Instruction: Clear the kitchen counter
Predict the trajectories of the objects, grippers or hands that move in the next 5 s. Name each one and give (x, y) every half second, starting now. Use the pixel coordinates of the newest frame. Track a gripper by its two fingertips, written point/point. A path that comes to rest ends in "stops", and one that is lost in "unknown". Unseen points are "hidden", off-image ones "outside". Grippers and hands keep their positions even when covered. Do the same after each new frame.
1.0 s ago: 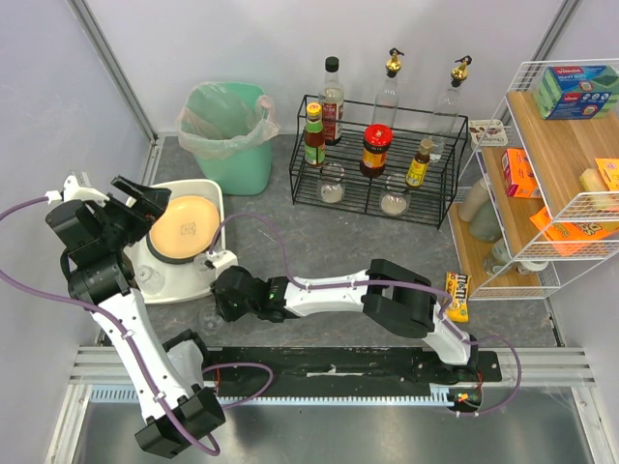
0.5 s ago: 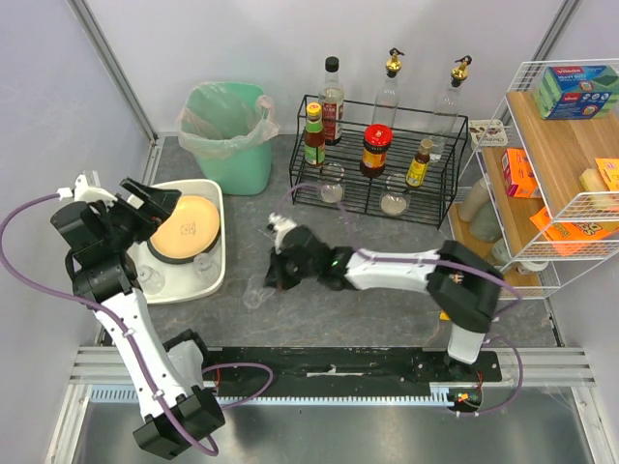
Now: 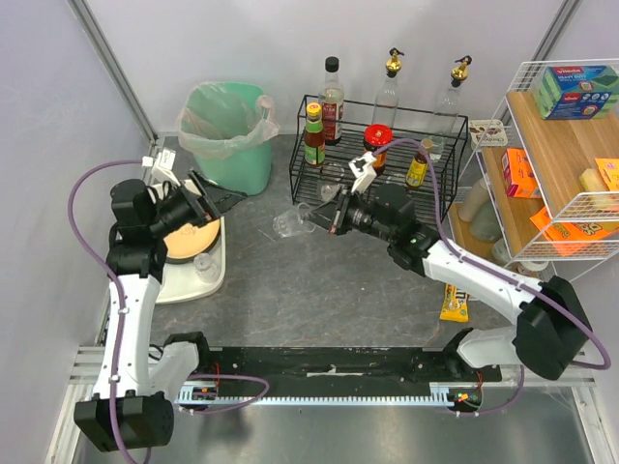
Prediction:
clear glass cup: (294, 220) (292, 212) (289, 203) (288, 199) (261, 200) (216, 214) (180, 246) (169, 274) stops
robot's left gripper: (231, 202)/(245, 195) (270, 204)/(278, 201) (285, 206)/(287, 206) (286, 206)/(288, 205) (259, 196)/(270, 192) (192, 221)/(208, 211) (168, 252)/(180, 238) (163, 279)/(170, 263) (168, 288)/(173, 272) (171, 290)/(175, 274) (171, 293)/(176, 269)
robot's right gripper: (303, 217)/(303, 217) (296, 199)/(296, 199) (293, 198)/(293, 198) (292, 202)/(292, 202) (305, 205)/(322, 208) (327, 223)/(351, 227) (330, 229)/(354, 232) (330, 233)/(354, 237) stops

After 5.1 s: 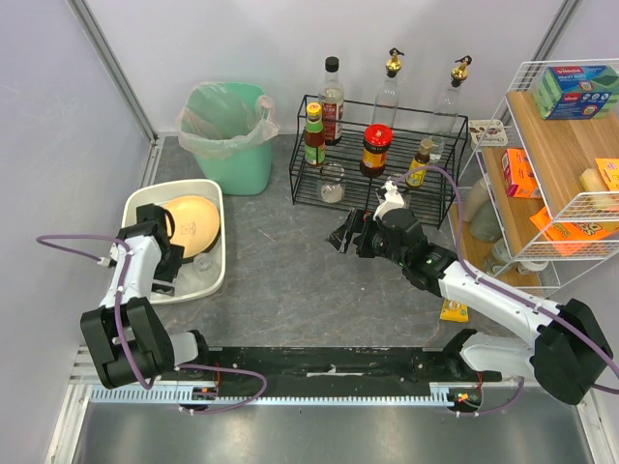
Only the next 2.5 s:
robot's left gripper: (171, 294)/(177, 268) (159, 272)/(173, 244) (209, 231)/(230, 217) (263, 250)/(285, 252) (216, 254)/(243, 260) (197, 261)/(228, 268)
robot's right gripper: (328, 237)/(353, 239) (329, 236)/(354, 238) (357, 240)/(387, 238) (401, 228)/(438, 220) (451, 233)/(489, 216) (458, 242)/(495, 219)

